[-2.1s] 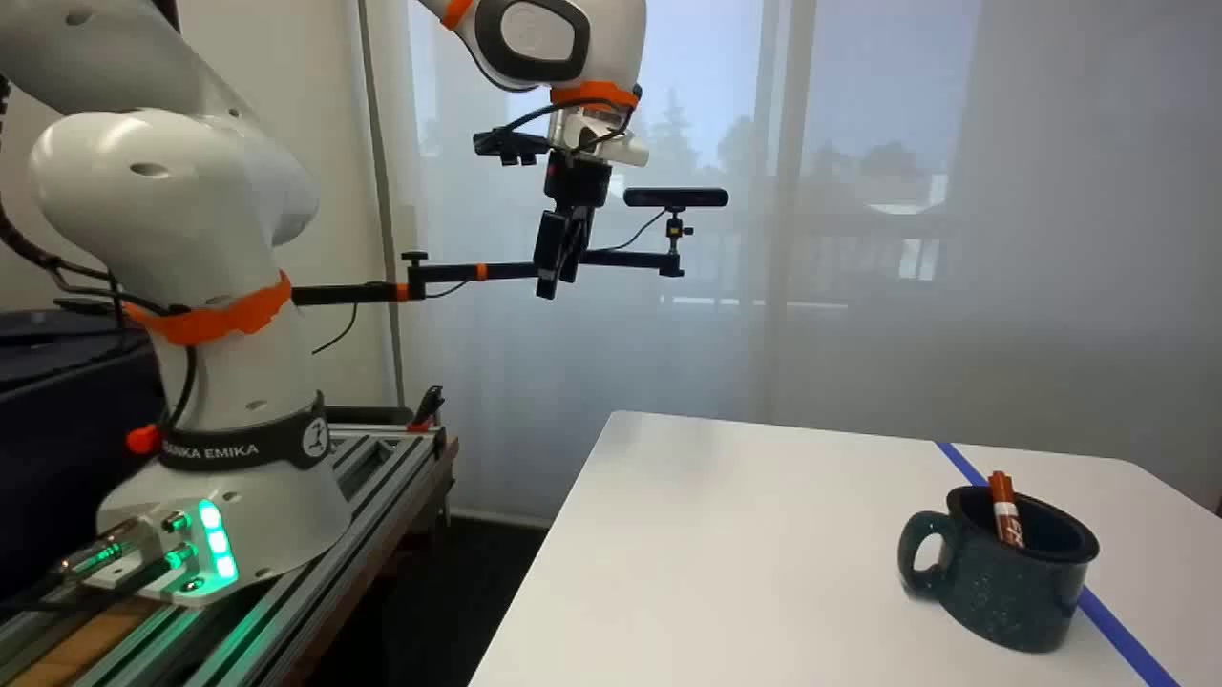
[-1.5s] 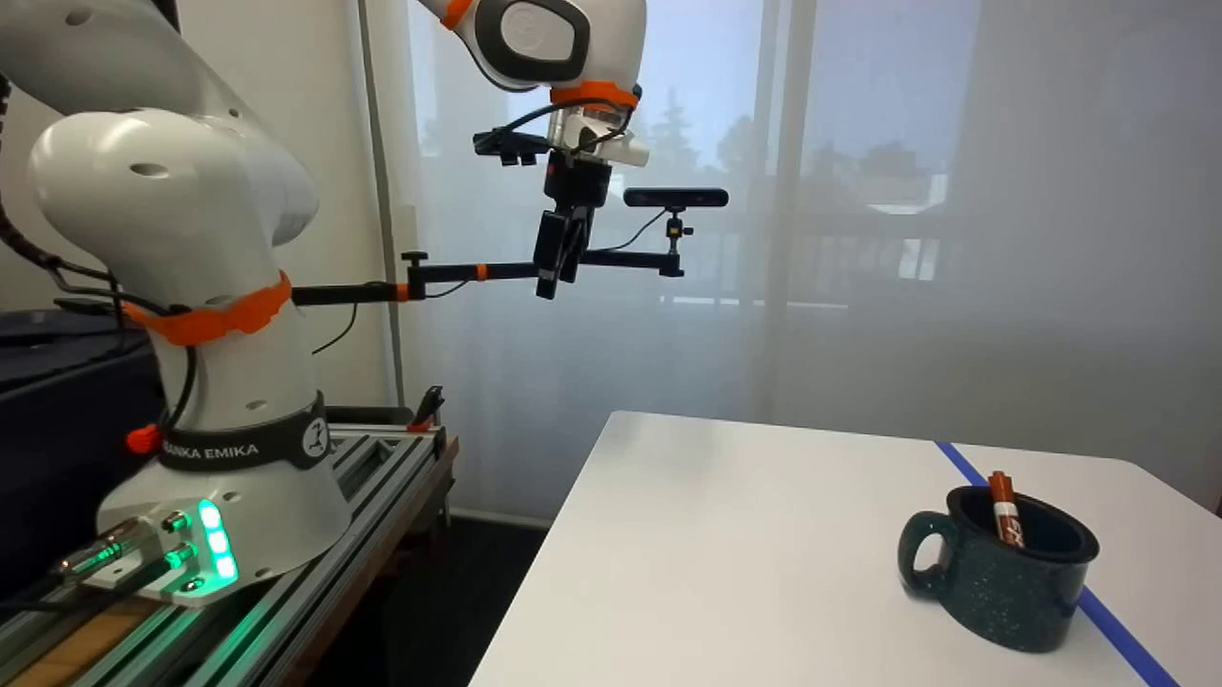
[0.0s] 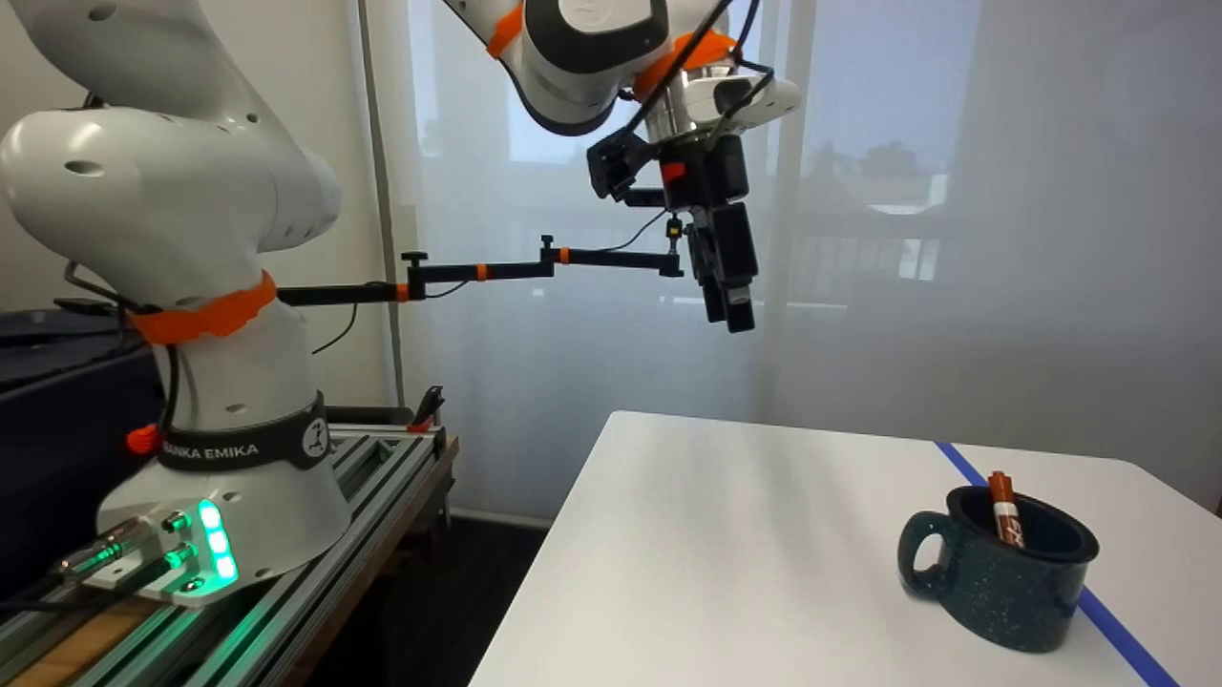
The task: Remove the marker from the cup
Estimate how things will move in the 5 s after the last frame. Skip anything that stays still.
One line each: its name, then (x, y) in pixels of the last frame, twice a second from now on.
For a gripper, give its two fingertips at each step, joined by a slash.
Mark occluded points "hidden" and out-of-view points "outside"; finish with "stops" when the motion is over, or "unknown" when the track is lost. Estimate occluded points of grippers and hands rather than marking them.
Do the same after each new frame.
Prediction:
gripper: (741, 330)/(718, 322) (907, 358)/(832, 345) (993, 390)/(889, 365) (1002, 395)/(896, 370) (1014, 397)/(897, 376) (1055, 409)/(918, 394) (1072, 452)/(936, 435) (1096, 473)/(966, 458) (1085, 488)/(976, 471) (1065, 504)/(970, 486) (1043, 525)/(966, 508)

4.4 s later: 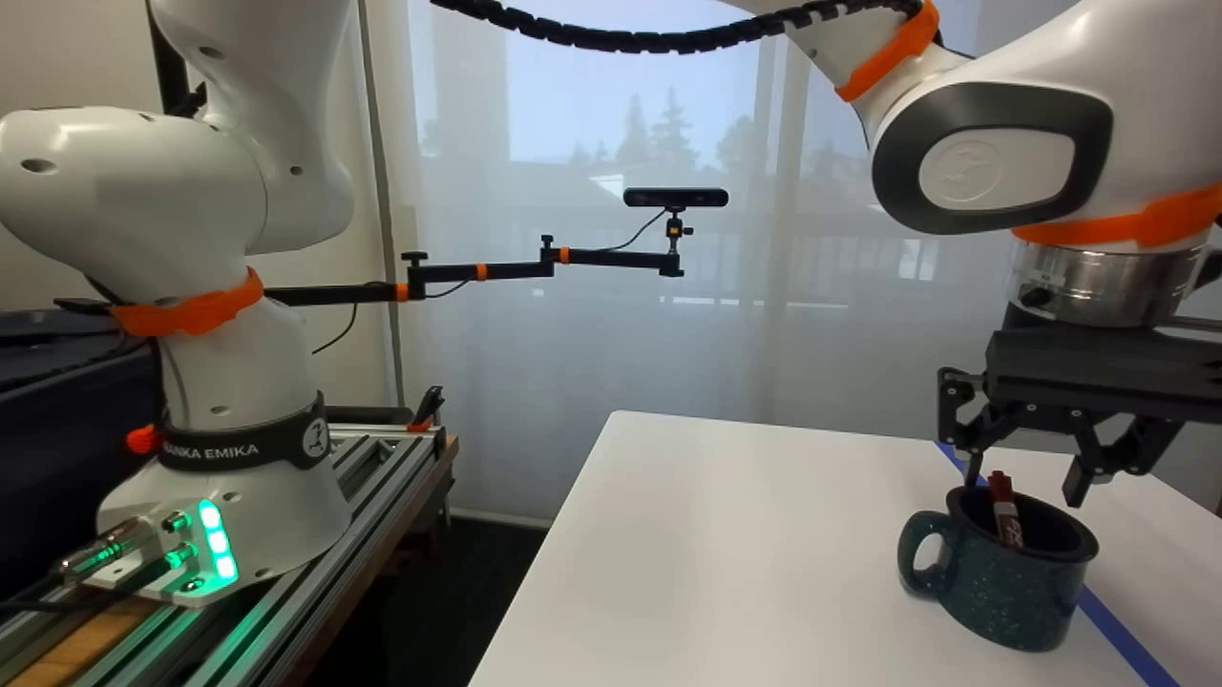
red-brown marker: (1010, 532) (1010, 532) (1010, 532) (1011, 534) (1020, 536) (1027, 517) (1044, 437) (936, 424) (858, 437) (829, 487) (834, 493)
gripper: (1066, 501)/(971, 484) (1046, 520)/(967, 503) (1049, 538)/(979, 521) (1050, 539)/(986, 524) (1026, 535)/(1001, 529) (1040, 513)/(1014, 508) (1054, 420)/(1028, 419) (934, 379)/(915, 379) (855, 420)/(839, 418) (829, 465)/(815, 464) (824, 469)/(811, 469)

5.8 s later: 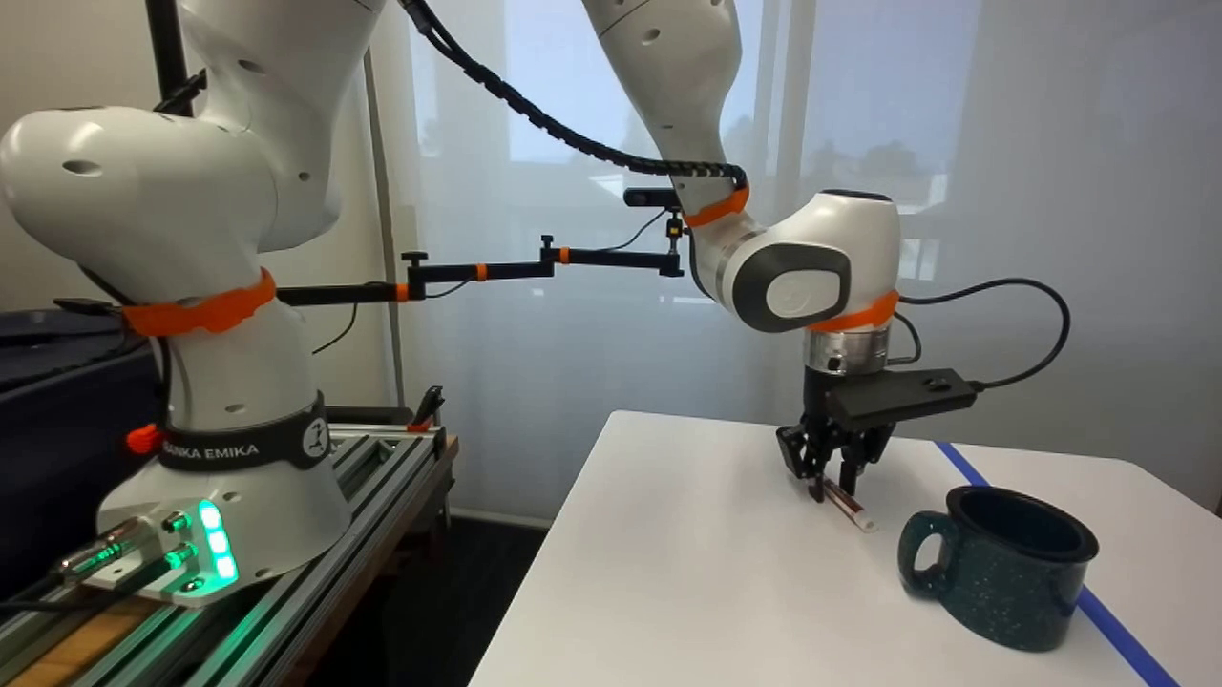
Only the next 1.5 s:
gripper: (843, 491)/(816, 498) (863, 440)/(802, 456) (913, 352)/(832, 370) (903, 309)/(808, 319)

